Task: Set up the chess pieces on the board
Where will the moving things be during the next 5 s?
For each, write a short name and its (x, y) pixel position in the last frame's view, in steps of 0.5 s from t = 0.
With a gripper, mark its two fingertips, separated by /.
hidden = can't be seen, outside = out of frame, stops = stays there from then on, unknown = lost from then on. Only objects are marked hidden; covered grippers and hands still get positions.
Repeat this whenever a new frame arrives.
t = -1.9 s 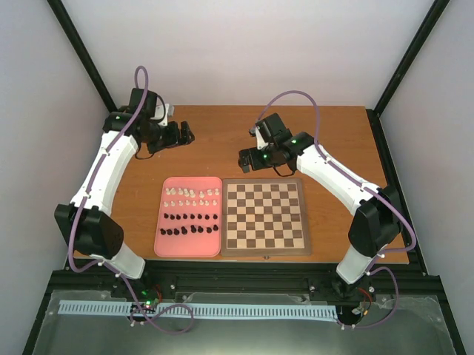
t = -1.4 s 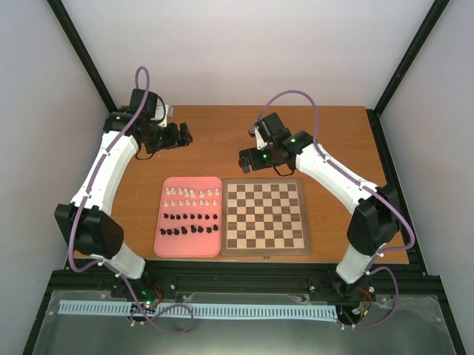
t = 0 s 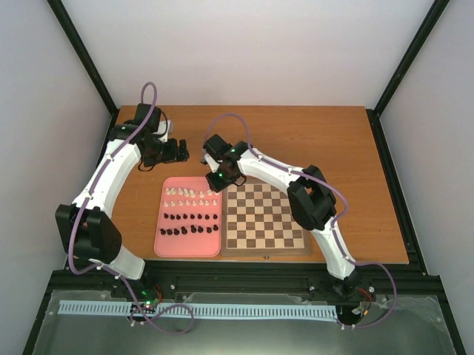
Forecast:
robot's right gripper: (211, 189)/(219, 185) (213, 190)/(219, 186) (213, 192)/(220, 188) (214, 191)/(218, 188) (215, 189)/(216, 189) (211, 192)/(220, 187) (211, 192)/(219, 188) (215, 191)/(218, 189) (212, 181)/(213, 180) (259, 170)/(261, 170) (287, 180)/(289, 179)

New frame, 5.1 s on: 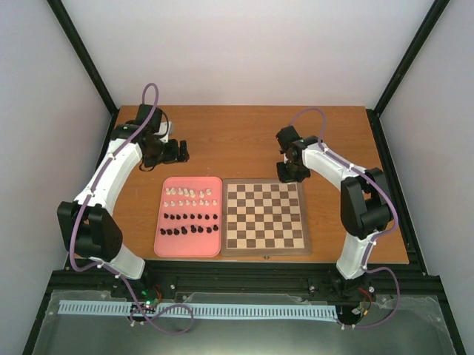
robot's left gripper: (163, 161)/(189, 157) (163, 162)/(189, 158) (164, 162)/(190, 159) (164, 162)/(190, 159) (164, 163)/(190, 159) (164, 163)/(190, 159) (164, 163)/(190, 159) (164, 163)/(190, 159) (164, 163)/(190, 159) (159, 162)/(185, 158) (150, 164)/(178, 159)
robot's right gripper: (288, 180)/(290, 179) (291, 184)/(293, 184) (291, 185)/(293, 184) (287, 186)/(296, 185) (284, 186)/(299, 184) (285, 175)/(300, 174) (289, 181)/(304, 180) (288, 183)/(304, 181) (261, 162)/(276, 159) (216, 181)/(228, 176) (204, 189)/(214, 184)

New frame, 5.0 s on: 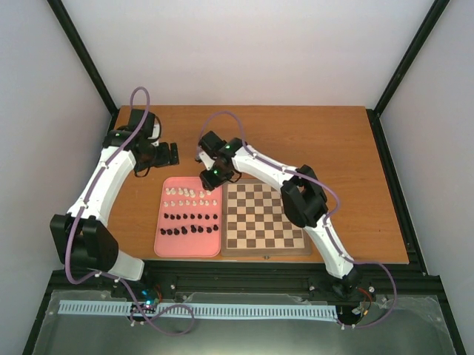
white chess knight: (209, 192) hidden hidden hidden hidden hidden hidden hidden hidden hidden (283, 186)
robot's right gripper: (204, 189)/(214, 183) (205, 193)/(214, 188) (205, 193)/(212, 189) (206, 193)/(211, 190) (208, 191)/(211, 189) (232, 172)/(236, 170) (275, 185)/(279, 184) (281, 185)/(285, 185) (281, 186)/(285, 186) (279, 187)/(287, 186) (267, 165)/(281, 163)

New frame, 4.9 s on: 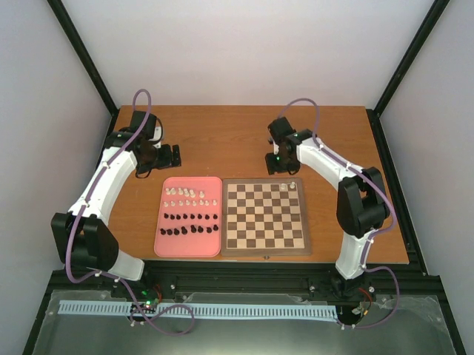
white chess bishop: (201, 194) (201, 194) (201, 194) (201, 194) (202, 194) (202, 194) (203, 194) (216, 180) (248, 173) (268, 183) (274, 186)
robot's right gripper: (270, 170)/(283, 168) (209, 177)/(220, 171) (198, 188)/(208, 182) (196, 193)/(205, 189) (197, 194)/(203, 190) (198, 194)/(203, 191) (199, 194)/(202, 193) (205, 186)/(207, 185) (257, 175)/(259, 174) (271, 183)/(272, 183) (273, 184)/(275, 184)

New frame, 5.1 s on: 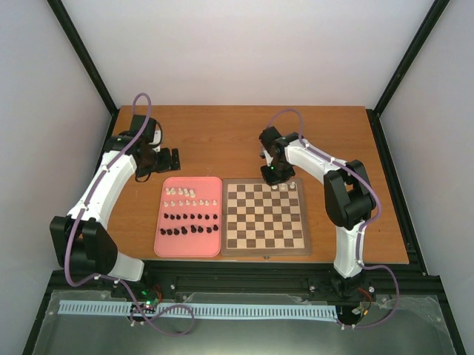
robot's right gripper: (273, 184)/(275, 183) (272, 184)/(276, 183) (272, 184)/(277, 183) (272, 184)/(279, 182) (267, 181)/(277, 178) (234, 166)/(244, 162) (192, 184)/(201, 179) (187, 189)/(196, 184) (184, 197)/(192, 192) (187, 195)/(195, 190) (188, 195)/(194, 191)

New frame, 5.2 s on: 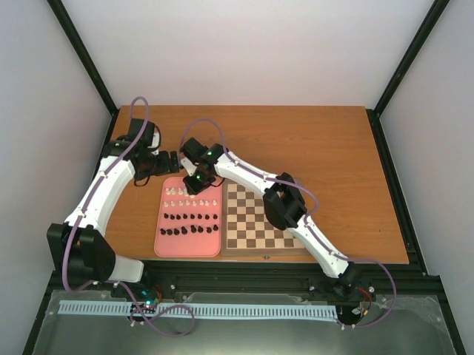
tall white chess piece: (192, 194) hidden hidden hidden hidden hidden hidden hidden (265, 186) (265, 186) hidden
robot's left gripper: (151, 172)/(178, 167) (151, 172)/(178, 167) (150, 172)/(177, 166) (150, 173)/(177, 167) (151, 173)/(178, 168) (151, 173)/(178, 168) (152, 173)/(178, 168) (152, 173)/(179, 168) (152, 173)/(179, 168) (152, 173)/(178, 168) (138, 174)/(165, 164)
robot's right gripper: (189, 194)/(192, 192) (192, 191)/(194, 189) (226, 163)/(228, 162) (263, 181)/(265, 180) (265, 183)/(267, 182) (264, 184)/(267, 183) (263, 185)/(268, 183) (263, 184)/(270, 182) (250, 174)/(263, 169) (199, 181)/(210, 174) (182, 188)/(192, 182)

